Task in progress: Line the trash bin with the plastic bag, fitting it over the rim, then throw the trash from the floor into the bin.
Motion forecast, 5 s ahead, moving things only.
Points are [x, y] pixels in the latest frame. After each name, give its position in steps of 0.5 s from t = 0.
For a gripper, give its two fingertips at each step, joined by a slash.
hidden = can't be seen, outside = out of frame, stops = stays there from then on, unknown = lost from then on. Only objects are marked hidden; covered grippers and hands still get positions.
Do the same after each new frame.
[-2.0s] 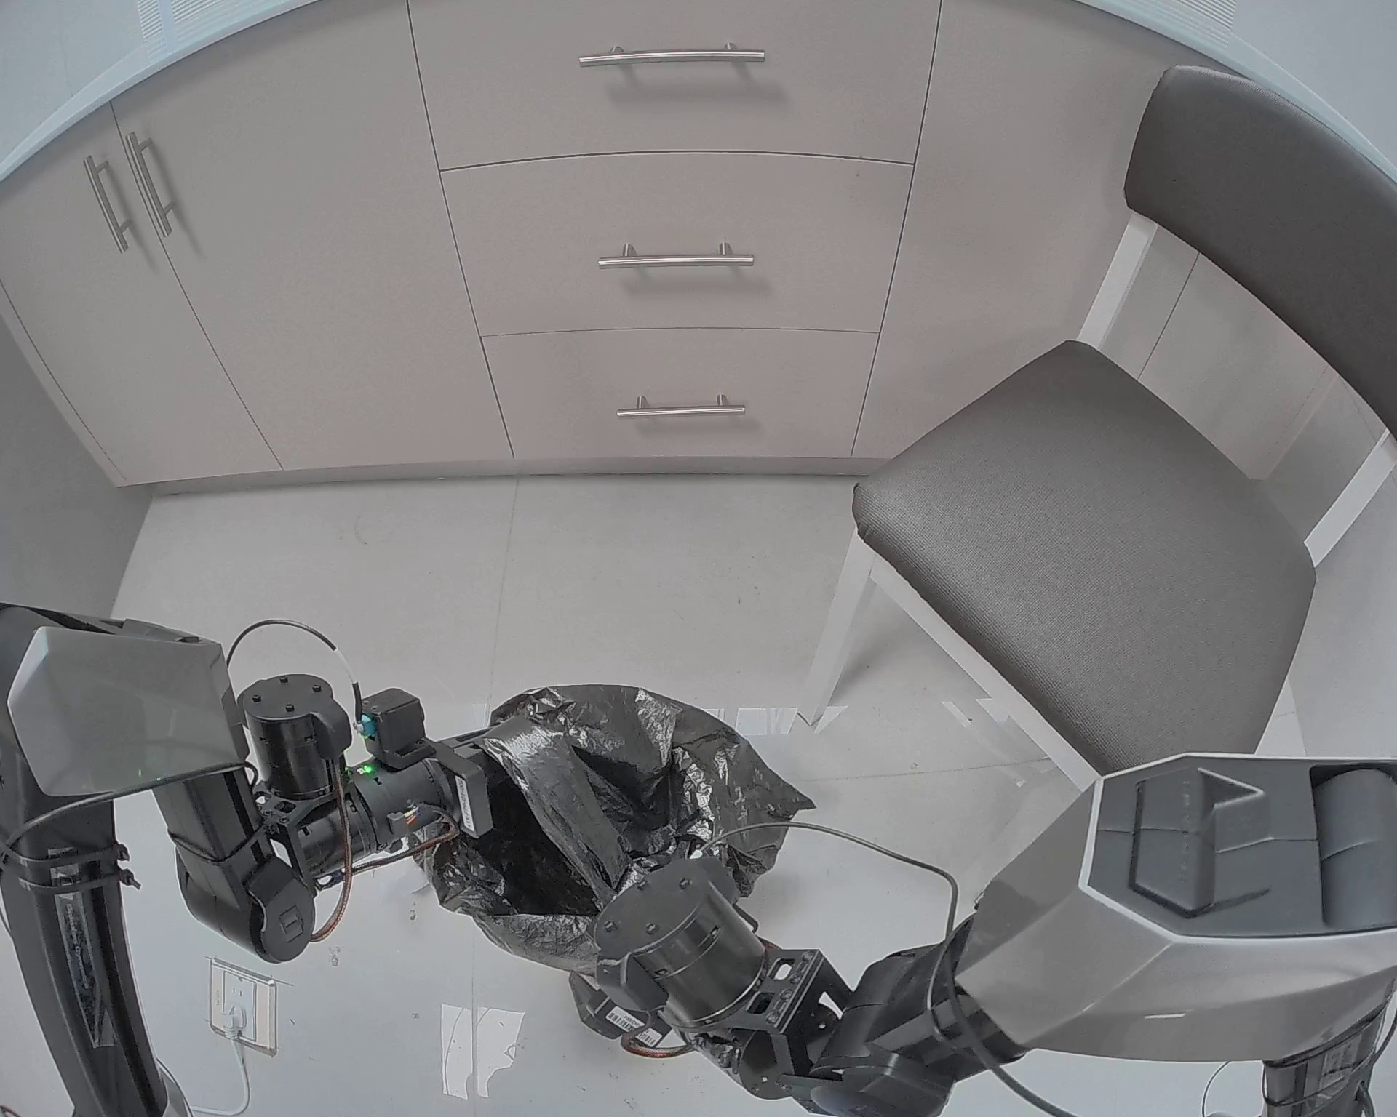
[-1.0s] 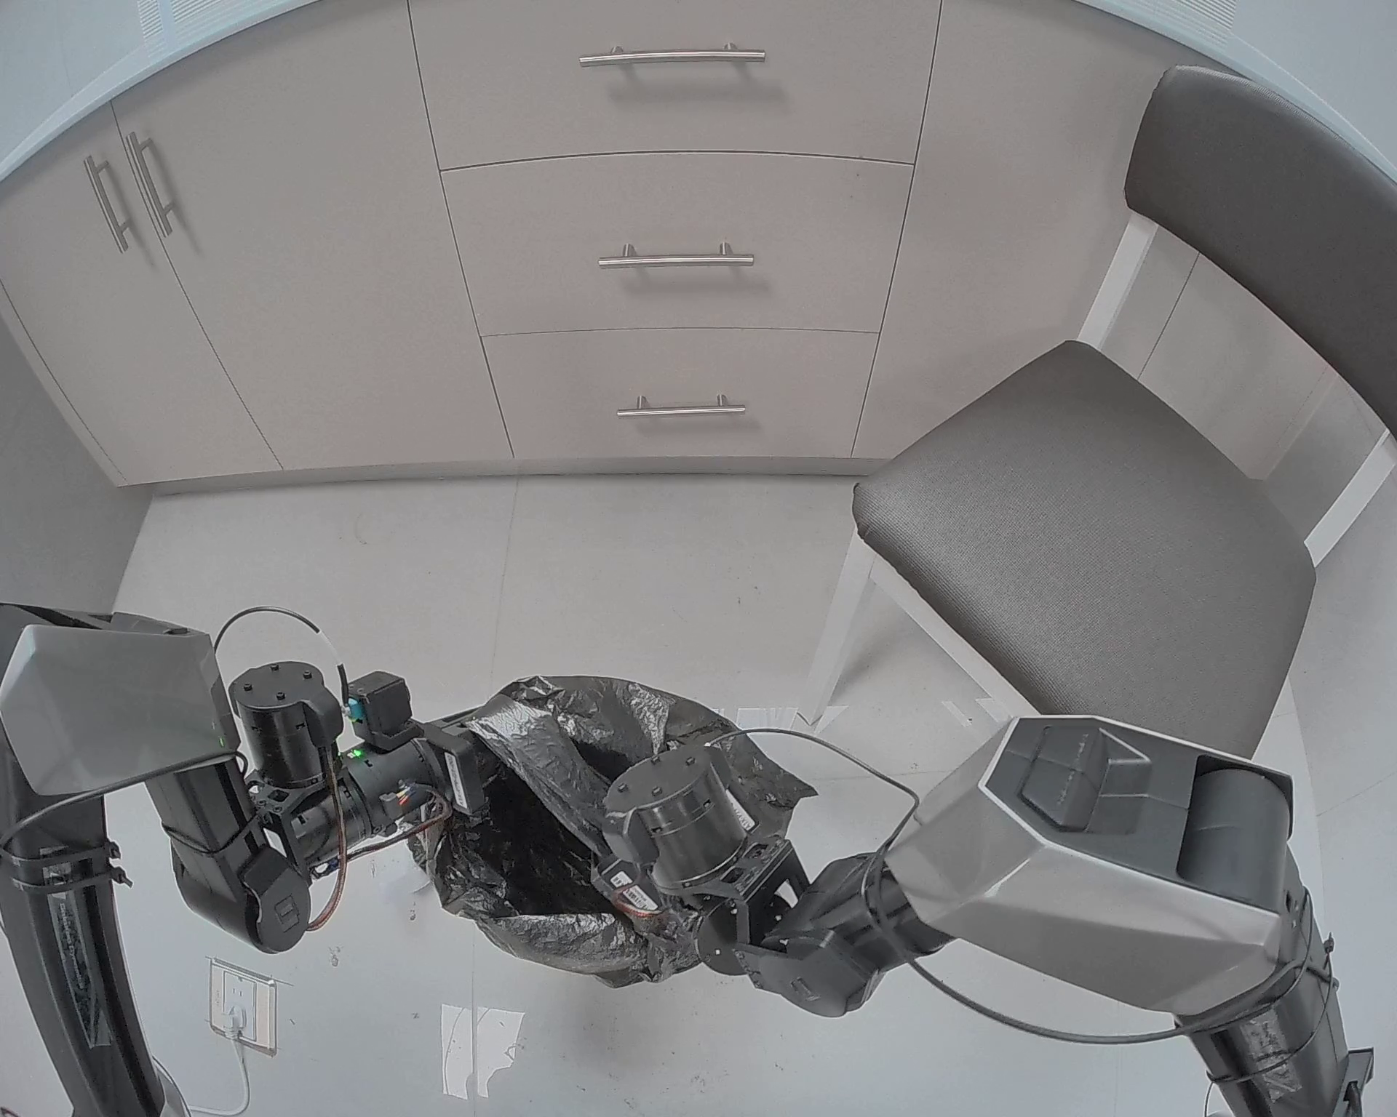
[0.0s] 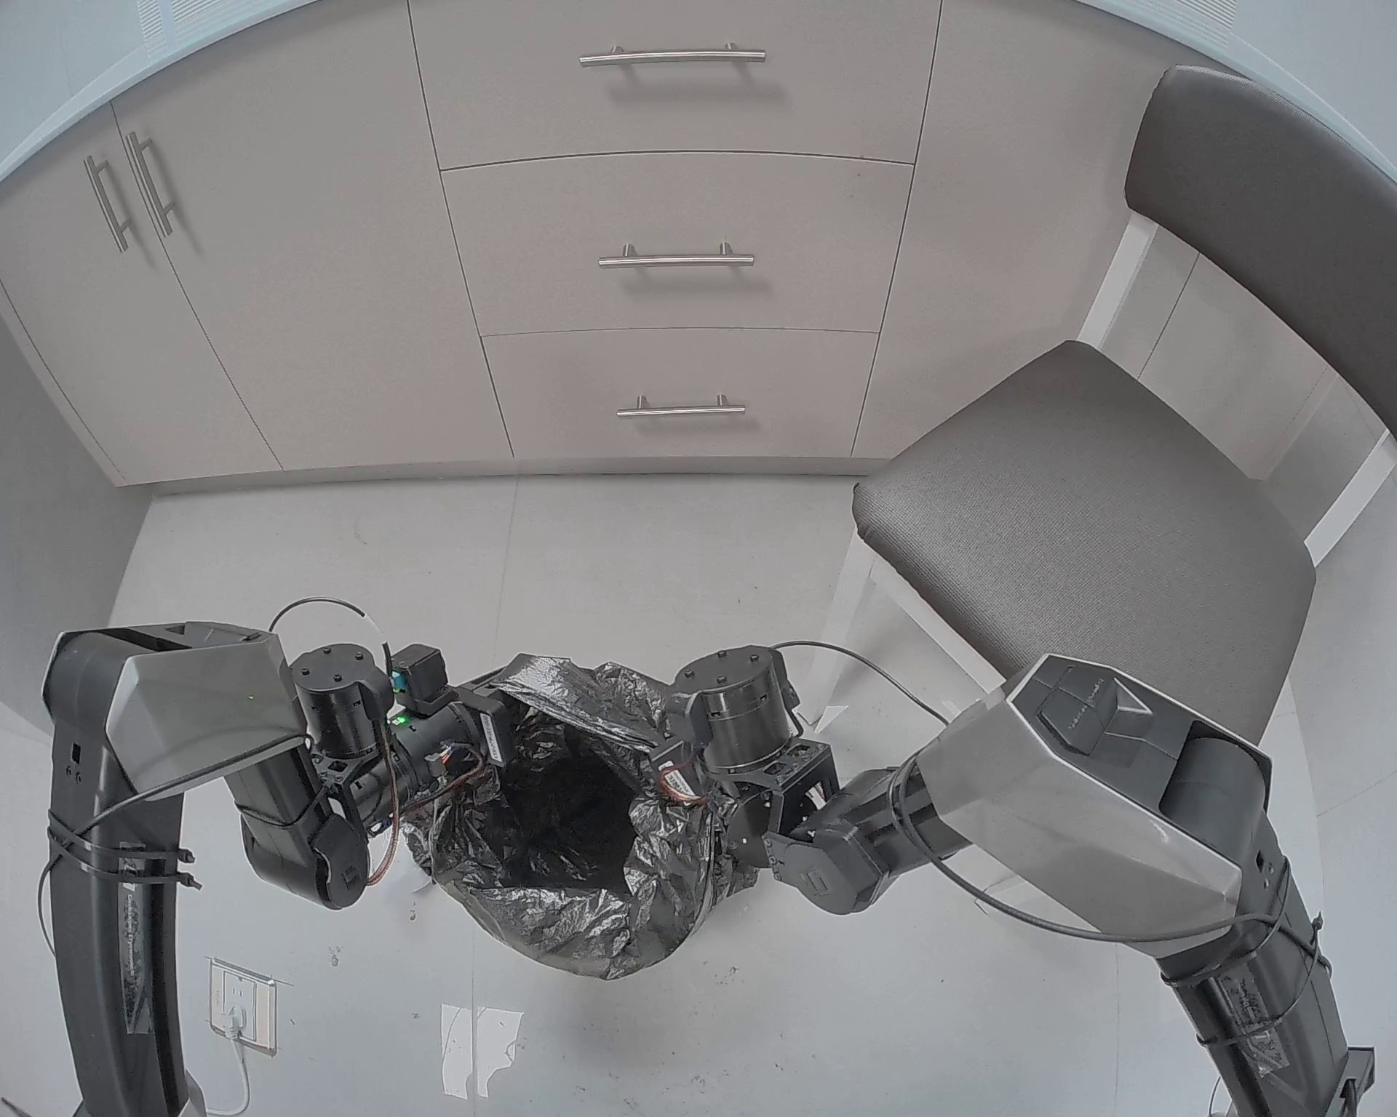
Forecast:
black plastic bag: [585, 816] [589, 819] [593, 820] [596, 820] [598, 818] [602, 820] [606, 826] [608, 833] stops
robot's left gripper: [523, 667]/[526, 668] [529, 698]/[533, 698] [518, 702]/[522, 702] [493, 694]/[546, 702] [459, 671]/[550, 681] [448, 677]/[537, 684] [448, 685]/[536, 692] [438, 692]/[525, 698] [427, 698]/[511, 702] [424, 702]/[508, 706] [385, 680]/[470, 675]
robot's right gripper: [657, 722]/[752, 663] [681, 719]/[774, 663] [687, 718]/[780, 663] [696, 713]/[788, 658] [702, 704]/[795, 652] [708, 706]/[797, 657] [723, 712]/[811, 665] [723, 725]/[808, 679] [742, 728]/[826, 683] [751, 731]/[837, 684] [756, 707]/[853, 657]

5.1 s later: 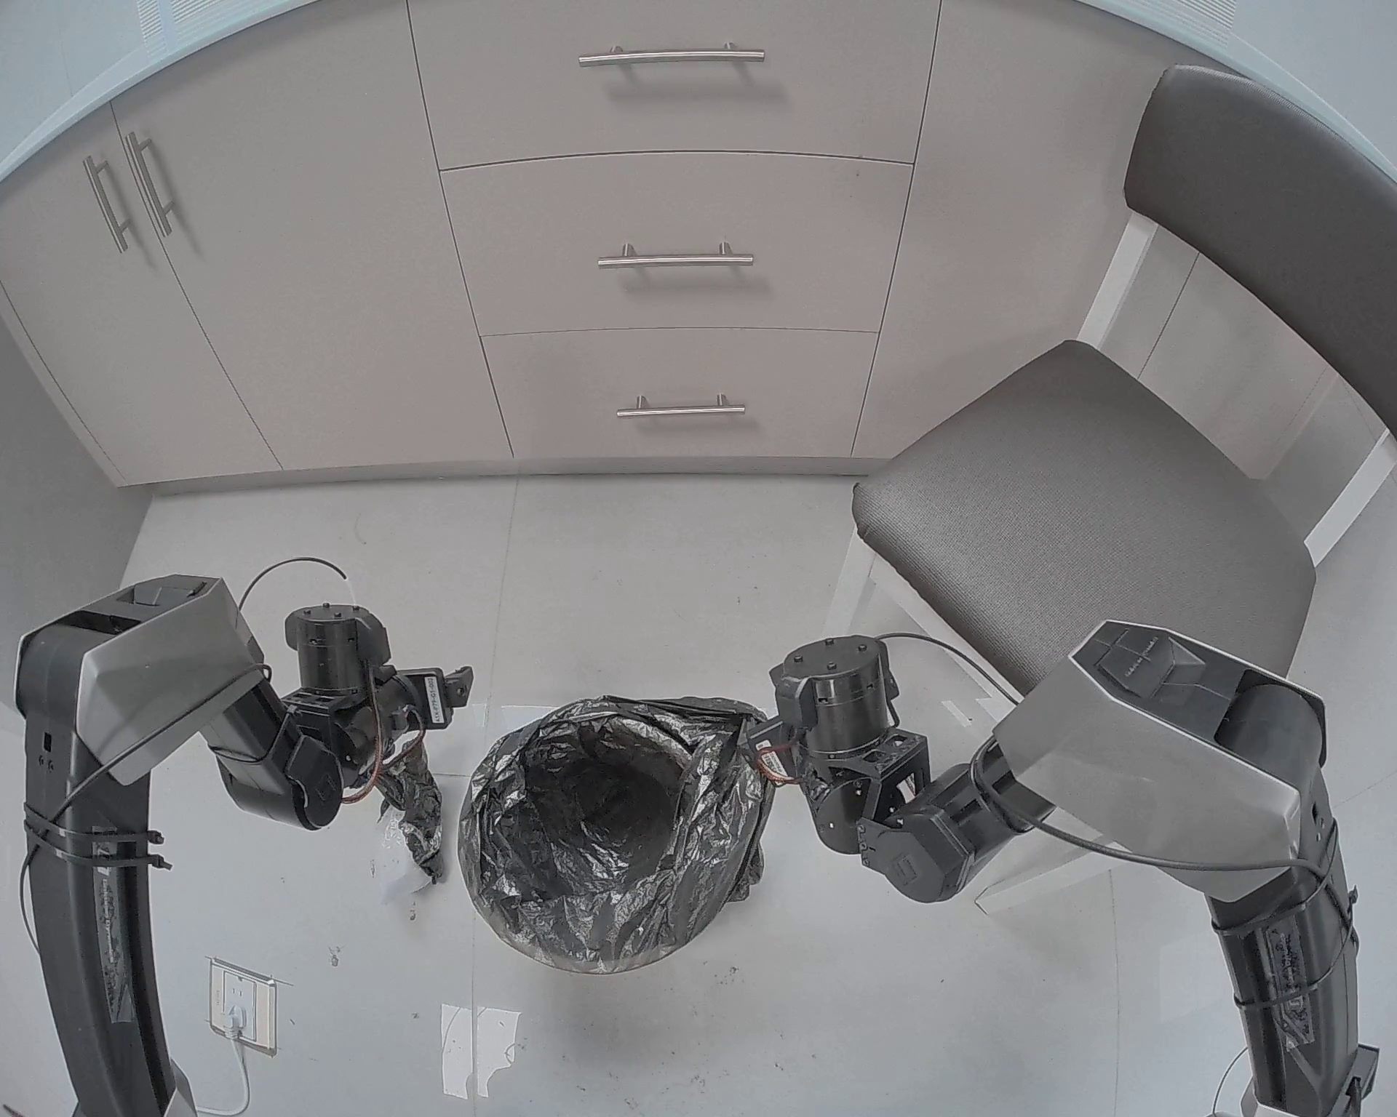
round trash bin: [607, 838] [609, 840] [611, 842] [616, 839] [635, 832] stops
robot's left gripper: [380, 675]/[466, 669] [372, 652]/[462, 646] [396, 663]/[488, 655] [450, 704]/[545, 707] [459, 738]/[551, 750] [452, 744]/[545, 759] [444, 748]/[540, 765] [438, 741]/[535, 756] [429, 745]/[525, 760] [402, 737]/[500, 750] [352, 710]/[447, 716]
robot's right gripper: [756, 701]/[854, 651] [764, 750]/[859, 694] [705, 789]/[805, 722] [701, 820]/[794, 757] [736, 830]/[828, 771] [741, 838]/[833, 778] [683, 789]/[782, 724] [728, 760]/[820, 708] [716, 831]/[807, 773] [682, 768]/[792, 707] [690, 692]/[830, 624]

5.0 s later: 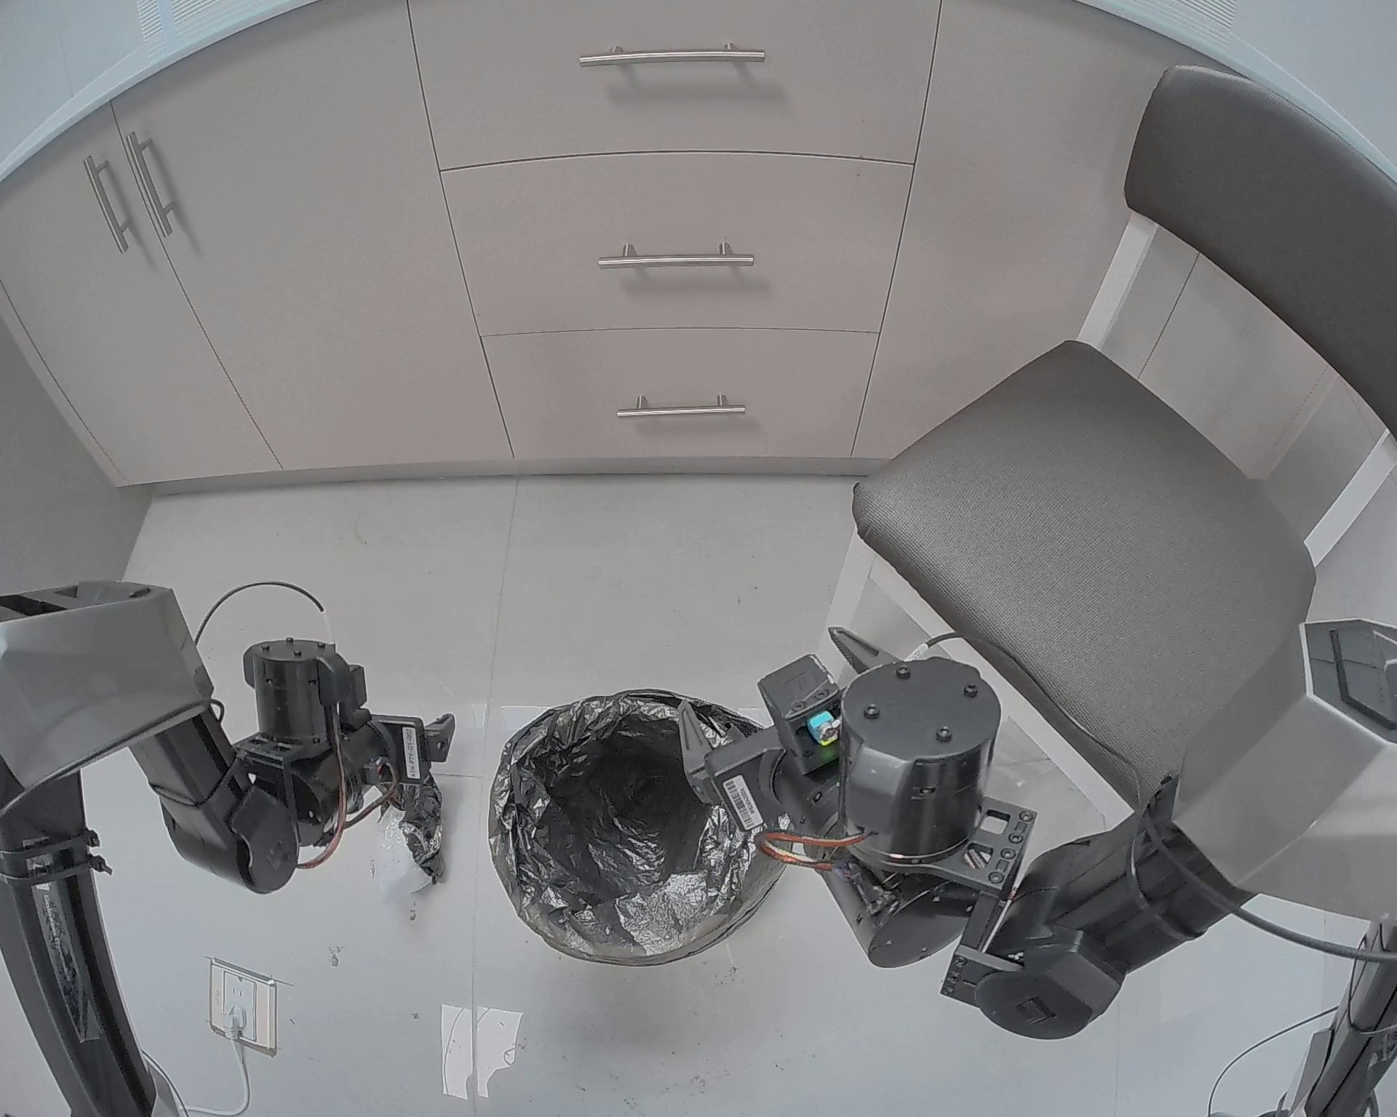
crumpled black and white wrapper: [404, 820] [404, 820] [405, 817] [405, 813] [406, 809] [411, 800] [415, 789] [410, 758] [395, 666] [472, 646] [570, 742]
robot's left gripper: [352, 710]/[447, 716] [349, 598]/[435, 591] [372, 830]/[450, 830] [387, 904]/[460, 904] [384, 873]/[456, 881] [379, 848]/[450, 863] [410, 849]/[418, 851] [403, 818]/[408, 819] [374, 725]/[381, 725] [441, 739]/[450, 741] [502, 853]/[513, 858]
robot's right gripper: [690, 692]/[830, 624] [712, 664]/[853, 602] [722, 666]/[858, 610] [724, 675]/[858, 621] [724, 685]/[855, 631] [720, 682]/[851, 629] [718, 682]/[849, 630] [717, 677]/[850, 626] [727, 647]/[866, 595] [851, 611]/[1006, 559] [1003, 618]/[1151, 569]

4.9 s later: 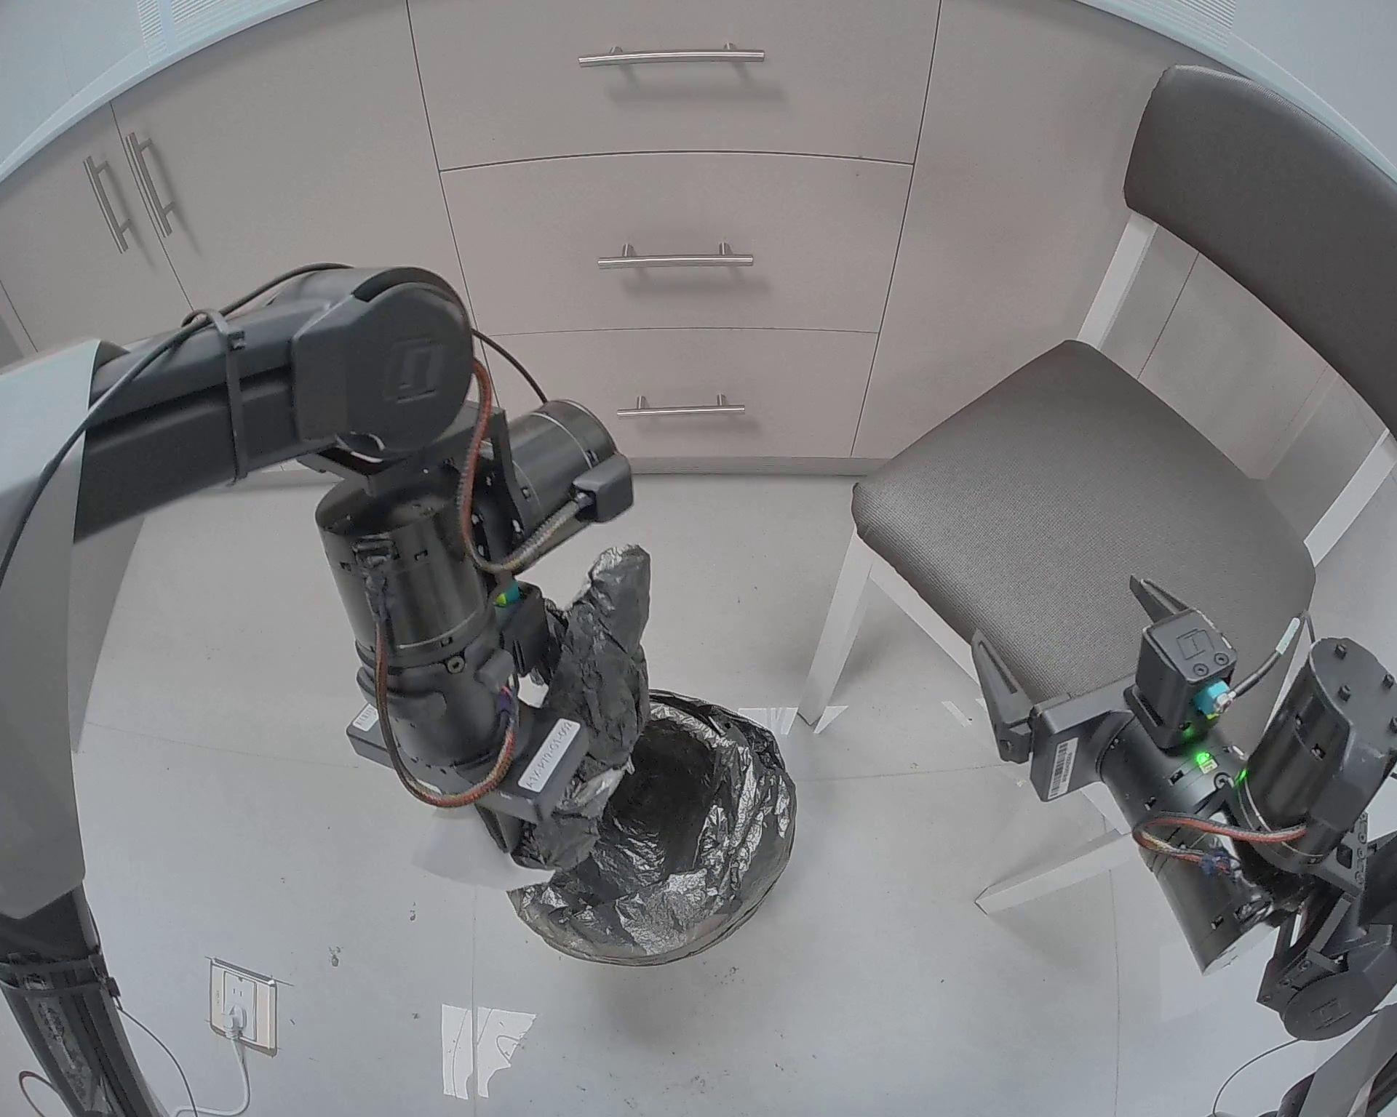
crumpled black and white wrapper: [563, 724] [601, 796] [628, 809] [629, 809] [624, 809] [619, 813] [620, 823] [632, 834] stops
robot's left gripper: [497, 835]/[508, 839] [541, 897]/[551, 900] [592, 892]/[601, 894] [586, 893]/[594, 895] [581, 893]/[590, 895] [576, 892]/[585, 894] [530, 878]/[640, 904] [520, 865]/[635, 897] [601, 850]/[638, 859] [642, 849]/[646, 850] [635, 873]/[639, 874]
robot's right gripper: [989, 623]/[1138, 572] [1022, 592]/[1170, 551] [1013, 609]/[1161, 563] [906, 661]/[1066, 604] [861, 706]/[1021, 639] [813, 737]/[973, 666] [822, 736]/[982, 667] [824, 736]/[983, 668] stops

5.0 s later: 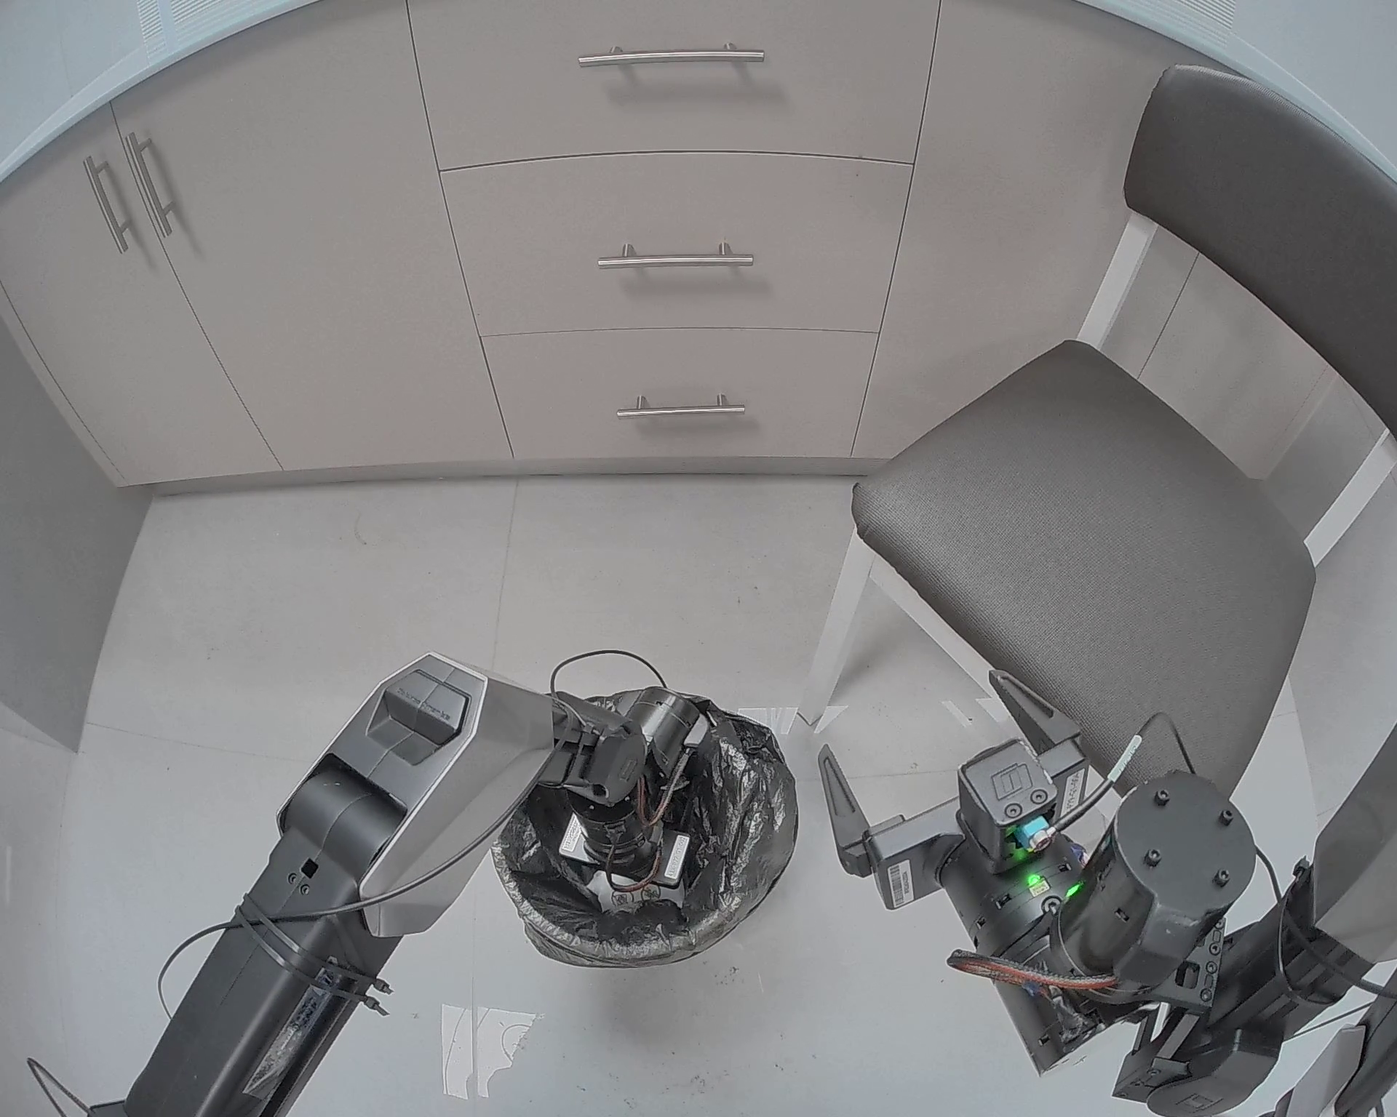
robot's left gripper: [635, 873]/[639, 874] [630, 836]/[634, 837] [623, 780]/[627, 781] [515, 730]/[520, 733] [206, 628]/[210, 632] outside outside outside outside [82, 942]/[86, 944] [84, 941]/[88, 943]
robot's right gripper: [834, 737]/[994, 669] [832, 737]/[992, 669] [850, 717]/[1006, 656] [1093, 539]/[1222, 528] [1321, 487]/outside outside outside outside outside outside [1327, 926]/outside

